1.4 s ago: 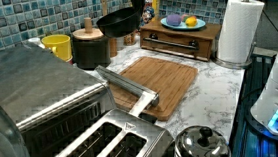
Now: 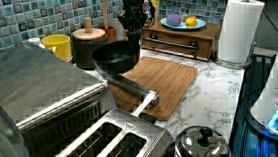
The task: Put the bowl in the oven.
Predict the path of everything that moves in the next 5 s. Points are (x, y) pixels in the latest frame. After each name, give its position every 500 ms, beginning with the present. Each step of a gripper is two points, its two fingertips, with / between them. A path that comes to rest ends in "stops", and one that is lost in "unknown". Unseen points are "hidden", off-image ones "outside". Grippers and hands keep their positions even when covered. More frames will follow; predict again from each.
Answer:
black bowl: (116, 57) (118, 72) (106, 75) (93, 81) hidden hidden hidden hidden hidden hidden hidden
black robot gripper: (132, 51)/(136, 52) (133, 63)/(136, 64) (122, 67)/(125, 68) (108, 75)/(112, 75) (98, 81)/(102, 81) (88, 85)/(92, 86) (81, 87)/(85, 88) (79, 87)/(83, 88) (68, 81)/(85, 88) (63, 63)/(80, 71) (63, 45)/(79, 50)

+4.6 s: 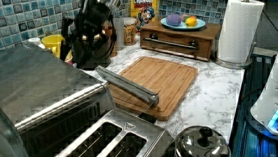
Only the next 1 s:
black robot gripper: (62, 60)/(79, 67) (63, 43)/(79, 48) (65, 38)/(82, 42)

